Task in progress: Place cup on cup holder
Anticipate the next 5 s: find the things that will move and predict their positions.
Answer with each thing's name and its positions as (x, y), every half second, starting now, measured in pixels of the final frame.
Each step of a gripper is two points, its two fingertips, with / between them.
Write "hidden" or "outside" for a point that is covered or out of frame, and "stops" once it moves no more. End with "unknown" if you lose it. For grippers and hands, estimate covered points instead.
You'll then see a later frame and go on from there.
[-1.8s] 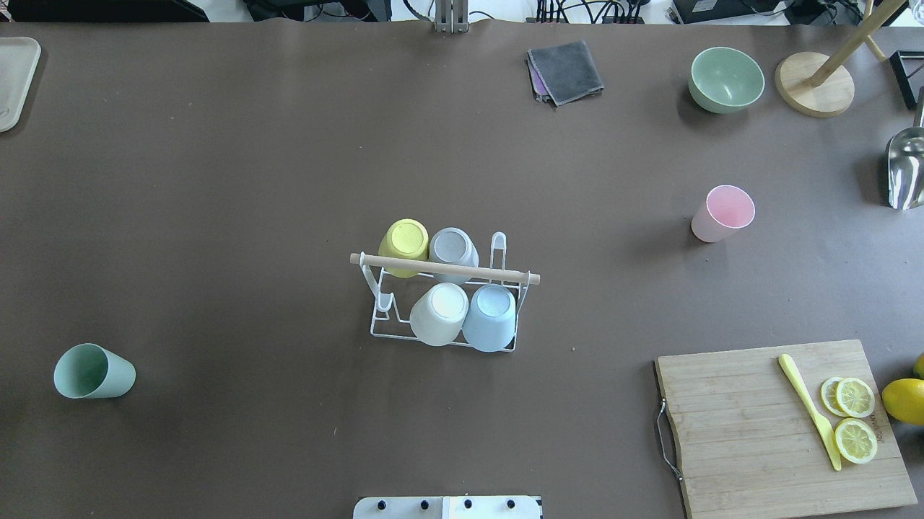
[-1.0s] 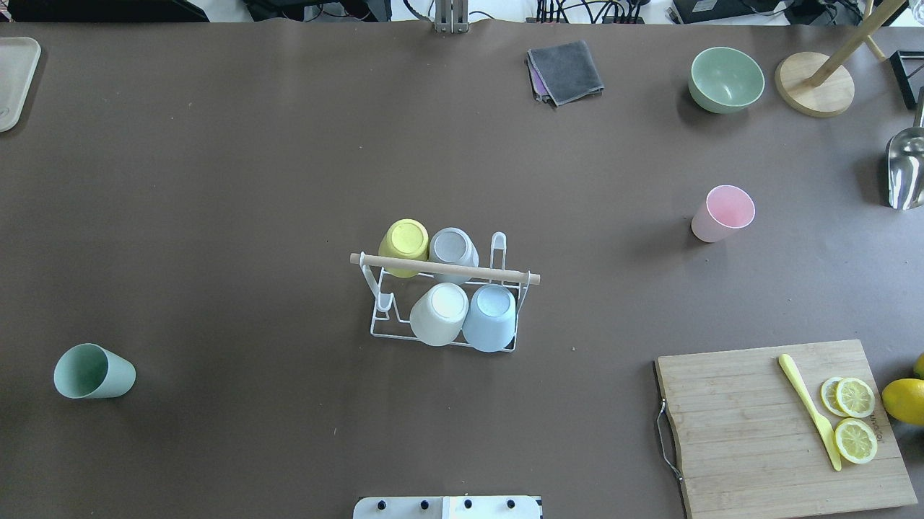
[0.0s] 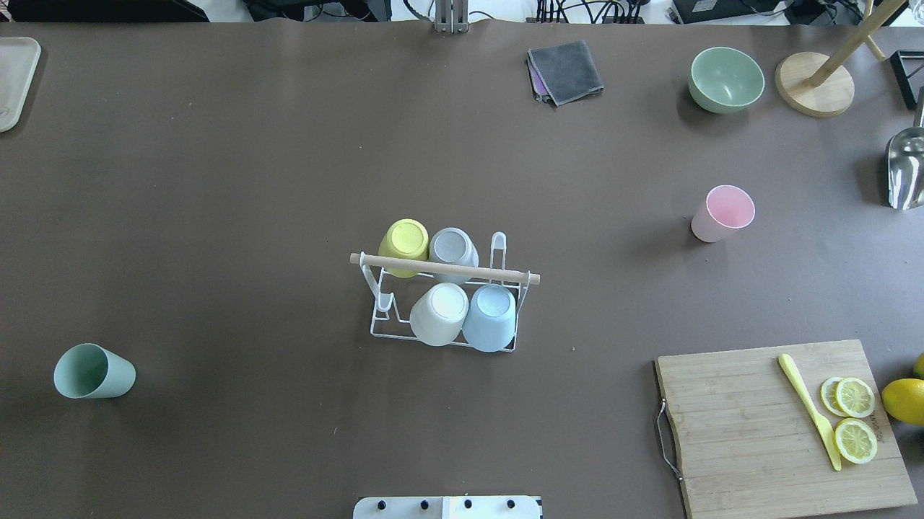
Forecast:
robot's left gripper: outside outside outside outside outside outside/(33, 208) (42, 183)/(99, 194) (60, 205)/(116, 221) (65, 208)/(117, 230) (79, 191)/(126, 218) (104, 201)/(150, 229)
robot's right gripper: outside outside outside (901, 133)/outside (759, 143)/(820, 138) (700, 158)/(754, 152) (688, 154)/(736, 141) (682, 151)/(728, 138) (678, 172)/(724, 159) (682, 196)/(727, 184) (685, 210)/(728, 195)

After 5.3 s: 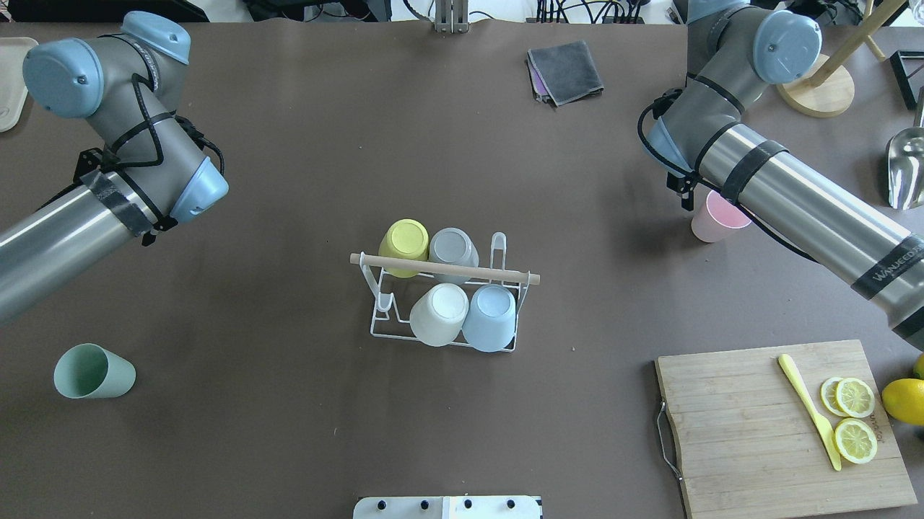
robot's left gripper: (97, 214)/(146, 241) (97, 228)/(147, 256) (95, 238)/(140, 270) (100, 247)/(143, 280) (107, 256)/(149, 290) (115, 272)/(154, 308) (112, 279)/(147, 315) (98, 292)/(132, 327) (99, 303)/(134, 336) (83, 315)/(119, 348) (79, 322)/(115, 355)
robot's right gripper: (689, 212)/(732, 194) (692, 215)/(734, 197) (686, 220)/(727, 202) (689, 228)/(729, 209) (692, 229)/(732, 210) (689, 227)/(730, 208) (690, 229)/(730, 210) (692, 232)/(734, 213) (703, 233)/(732, 218) (702, 212)/(733, 198) (696, 176)/(728, 161)

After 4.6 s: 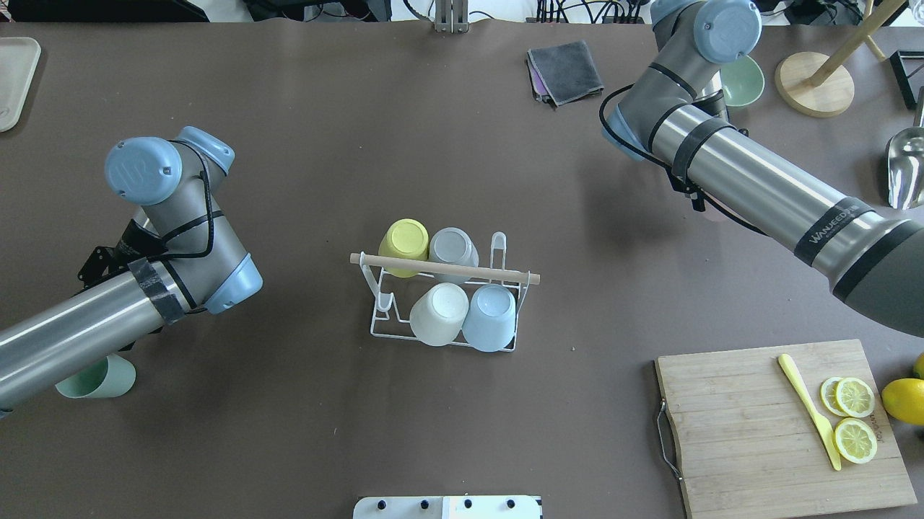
mint green cup: (94, 372) (93, 374) (92, 376) (91, 378) (90, 380) (88, 382) (87, 385) (87, 387) (84, 380) (78, 334) hidden
pink cup: hidden hidden hidden (702, 134) (697, 124) (696, 116) (701, 114) (706, 112) (711, 108) stops
robot's left gripper: (81, 317)/(117, 350) (78, 324)/(114, 357) (69, 336)/(104, 371) (72, 345)/(106, 380) (71, 352)/(105, 386) (62, 362)/(96, 396) (61, 371)/(92, 404) (60, 380)/(87, 409) (57, 382)/(81, 408) (44, 331)/(69, 357) (37, 260)/(60, 289)
robot's right gripper: (701, 204)/(732, 190) (694, 171)/(726, 156) (677, 146)/(710, 129) (661, 144)/(694, 127) (653, 128)/(690, 110) (654, 118)/(691, 101) (657, 115)/(695, 99) (663, 115)/(701, 99) (667, 109)/(705, 93) stops

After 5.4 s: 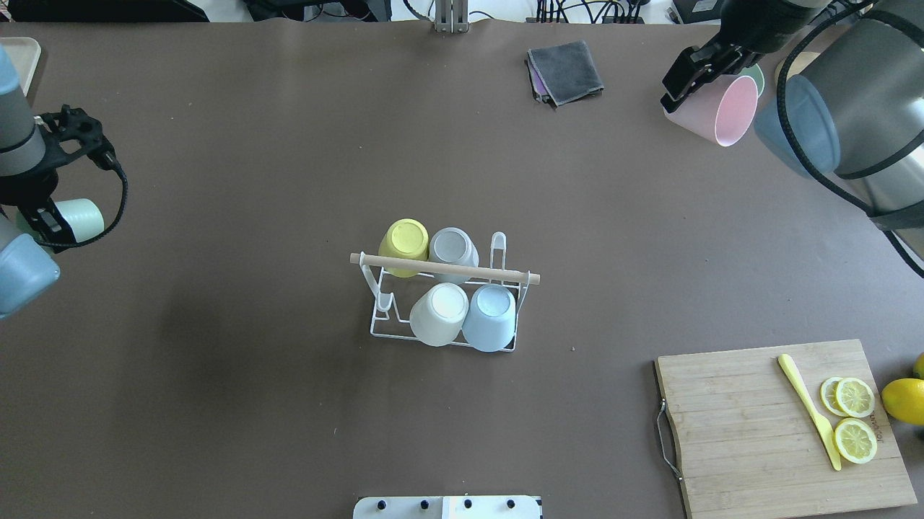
mint green cup: (61, 223) (84, 143) (97, 98) (125, 86) (164, 107) (192, 153) (228, 201) (265, 218) (304, 239) (344, 260) (364, 292)
pink cup: (713, 110) (712, 107) (711, 105) (714, 103) (717, 101) (713, 102) (689, 102) (670, 96) (658, 84) (645, 72) (634, 65)
robot's left gripper: (40, 195)/(64, 227) (59, 131)/(86, 167) (70, 87)/(100, 128) (100, 59)/(131, 105) (161, 102)/(189, 150) (195, 156)/(220, 206) (223, 190)/(248, 240) (260, 200)/(286, 244) (307, 222)/(330, 263) (343, 242)/(365, 282) (362, 278)/(381, 320)
robot's right gripper: (666, 107)/(702, 91) (664, 105)/(701, 89) (661, 101)/(698, 86) (662, 100)/(699, 84) (667, 96)/(704, 79) (665, 95)/(701, 78) (638, 97)/(673, 79) (628, 89)/(663, 69) (620, 75)/(654, 53) (605, 61)/(640, 39) (593, 56)/(629, 32)

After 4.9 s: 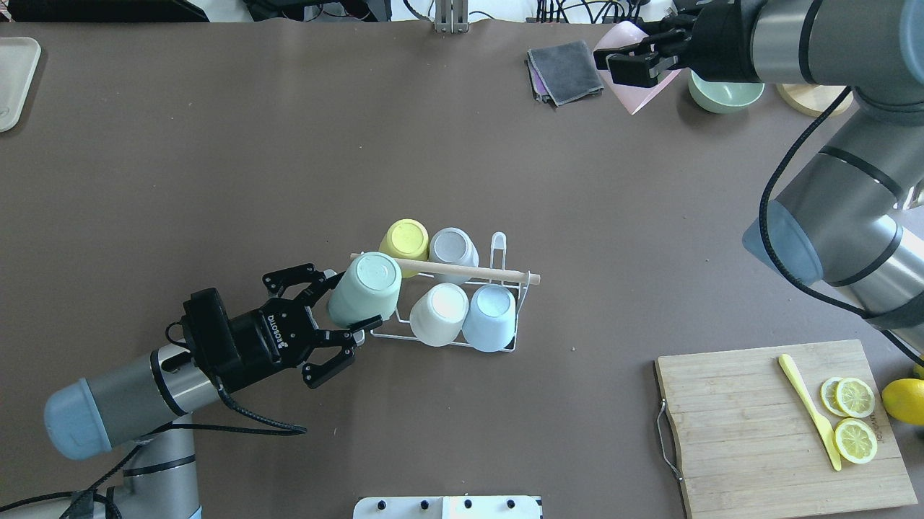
mint green cup: (364, 291) (363, 293) (358, 285) (362, 283) (367, 282) (368, 281) (368, 281) (372, 287) (383, 312) stops
pink cup: (635, 66) (631, 62) (623, 64) (573, 98) (519, 136) (493, 192) (488, 222) (496, 203) (494, 193) (489, 203) (486, 216)
robot's left gripper: (359, 272)/(380, 314) (359, 275)/(379, 318) (354, 269)/(375, 310) (357, 267)/(379, 307) (361, 266)/(383, 307) (362, 265)/(385, 307) (361, 264)/(385, 307) (362, 261)/(387, 306) (357, 258)/(389, 314) (344, 238)/(378, 296) (255, 202)/(296, 261)
robot's right gripper: (595, 58)/(630, 34) (598, 50)/(633, 24) (590, 50)/(626, 26) (538, 87)/(574, 65) (489, 120)/(521, 100) (466, 183)/(491, 158) (458, 227)/(478, 200) (474, 190)/(495, 164) (468, 183)/(490, 158) (463, 191)/(485, 165) (460, 209)/(481, 182)

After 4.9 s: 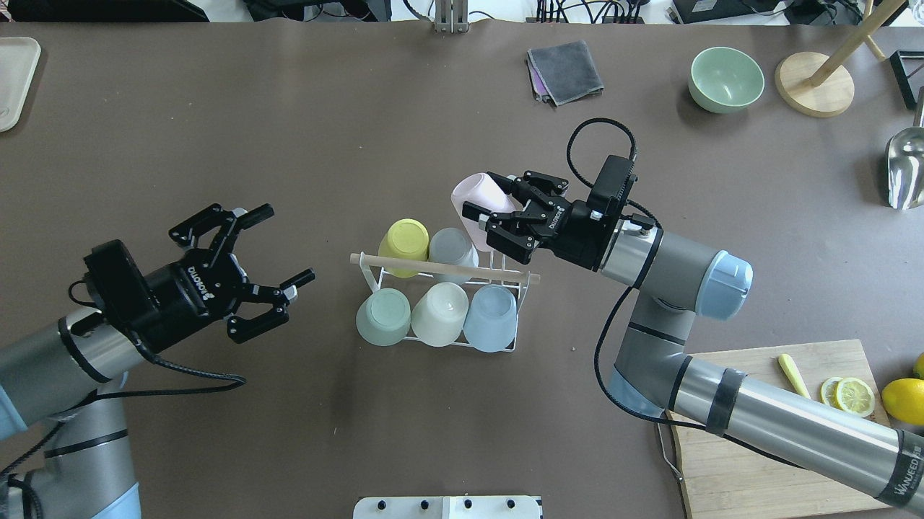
pink cup: (485, 212) (487, 227) (490, 231) (495, 236) (501, 252) stops
robot's left gripper: (281, 211)/(319, 270) (182, 162)/(237, 212) (138, 135)/(199, 176) (124, 142)/(182, 172) (66, 128)/(125, 153) outside/(44, 123) outside outside outside outside outside
robot's right gripper: (461, 204)/(481, 177) (463, 221)/(482, 194) (467, 224)/(486, 197) (472, 225)/(490, 197) (476, 224)/(501, 185) (505, 144)/(539, 112) (537, 90)/(581, 66) (586, 94)/(638, 74) (664, 128)/(723, 116) (753, 149)/(817, 145) (873, 153)/outside

